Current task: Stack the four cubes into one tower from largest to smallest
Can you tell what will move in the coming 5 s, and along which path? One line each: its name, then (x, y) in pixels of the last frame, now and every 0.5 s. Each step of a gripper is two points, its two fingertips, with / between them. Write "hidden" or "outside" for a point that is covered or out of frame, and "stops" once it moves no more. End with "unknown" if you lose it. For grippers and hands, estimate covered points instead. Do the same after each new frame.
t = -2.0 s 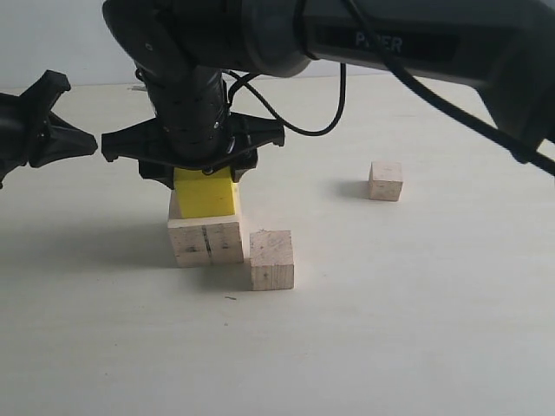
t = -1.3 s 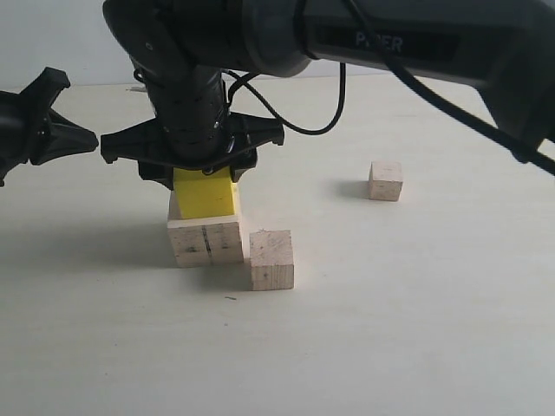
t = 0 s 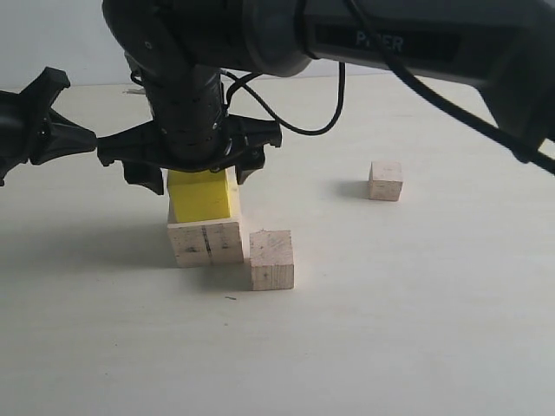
medium wooden cube: (271, 260) (271, 260) (271, 260) (271, 260) (271, 260) (274, 260) (278, 259) (297, 212) (285, 140) (229, 115) (190, 131)
robot's right gripper: (163, 185)/(238, 176) (158, 149)/(243, 137) (229, 124)/(317, 93) (249, 247)/(330, 225) (234, 270)/(310, 254) (242, 270)/(307, 255) (253, 265)/(300, 255) (261, 212)/(313, 206) (249, 117)/(310, 110) (187, 109)/(248, 96) (152, 123)/(210, 109)

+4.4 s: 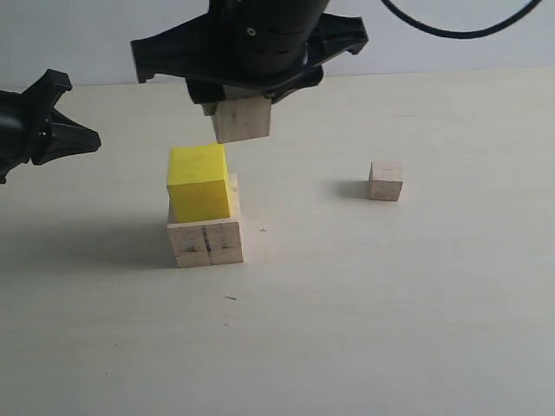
medium wooden cube: (238, 112) (189, 128) (193, 139) (194, 140) (191, 142) stops
robot's right gripper: (204, 102)/(265, 92) (156, 123)/(214, 109) (163, 139)/(219, 127) (165, 136)/(222, 127) (164, 138)/(221, 131) (161, 141)/(218, 135) (160, 138)/(217, 132) (161, 147)/(217, 141) (164, 150)/(218, 143) (156, 155)/(225, 145) (175, 87)/(264, 69)

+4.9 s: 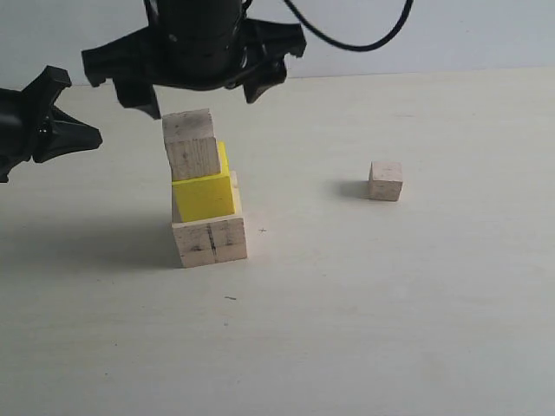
small wooden cube: (385, 181) (385, 181) (385, 181) (385, 181) (384, 181) (383, 181) (382, 181) (386, 164) (404, 92) (311, 66) (204, 71)
robot's left gripper: (98, 140)/(98, 140) (97, 139)/(98, 139) (91, 128)/(92, 128) (52, 90)/(52, 90) outside outside outside outside outside stops
robot's right gripper: (160, 105)/(248, 90) (257, 21)/(353, 5) (408, 75)/(506, 62) (414, 103)/(496, 96) (376, 156)/(441, 146) (362, 174)/(423, 168) (366, 173)/(399, 170) (370, 166)/(403, 163) (388, 75)/(428, 70) (284, 44)/(333, 34) (161, 59)/(219, 42)

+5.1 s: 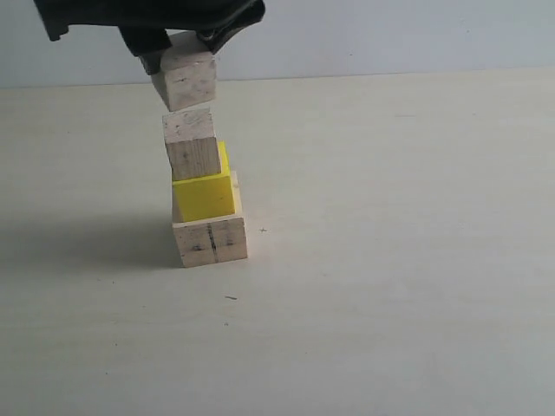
small wooden cube: (184, 73) (186, 91) (190, 101) (190, 110) (188, 111) (189, 105) (183, 102) (182, 114) stops
robot's left gripper: outside outside outside outside outside outside outside outside outside outside (37, 155)/(37, 155)
robot's right gripper: (148, 62)/(205, 45) (145, 86)/(195, 69) (163, 90)/(212, 81) (163, 99)/(211, 90) (160, 99)/(209, 90) (164, 86)/(214, 77) (156, 86)/(207, 80) (157, 100)/(206, 93) (142, 89)/(223, 76) (236, 12)/outside (354, 102)/(355, 102)

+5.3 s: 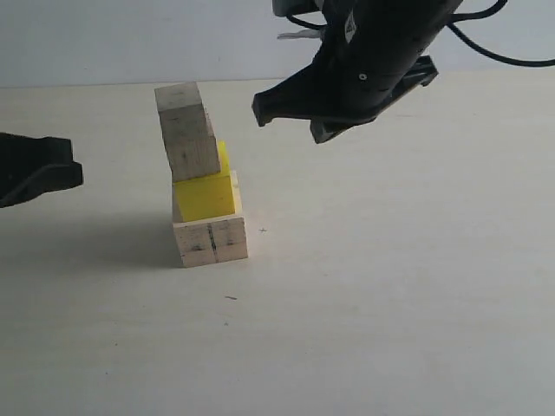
robot's left gripper: (79, 174)/(80, 173) (127, 138)/(127, 138) (149, 149)/(149, 149) (161, 150)/(161, 150) (166, 155)/(166, 154) (169, 156)/(170, 156) (156, 156)/(156, 155) (121, 183)/(121, 183) (121, 215)/(121, 215) (130, 219)/(130, 219) (73, 176)/(73, 176)
robot's right gripper: (316, 134)/(317, 134) (282, 141)/(282, 141) (250, 129)/(250, 129) (231, 148)/(231, 148) (229, 145)/(229, 145) (228, 145)/(228, 145) (243, 146)/(243, 146) (307, 174)/(307, 174) (331, 218)/(331, 218) (354, 177)/(354, 177) (486, 90)/(486, 90)

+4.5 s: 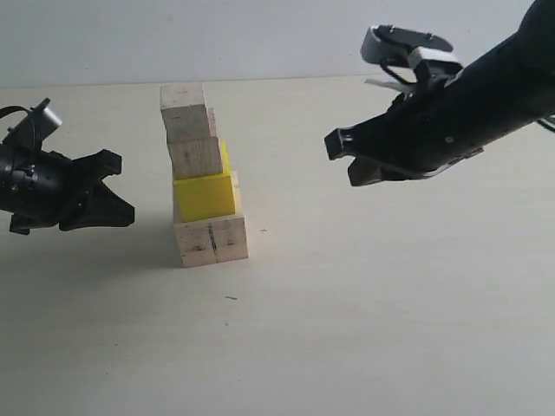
robot's left gripper: (130, 219)/(130, 219) (73, 176)/(73, 176) outside outside outside outside outside outside outside outside outside
robot's right gripper: (354, 177)/(354, 177) (486, 90)/(486, 90) outside outside outside outside stops

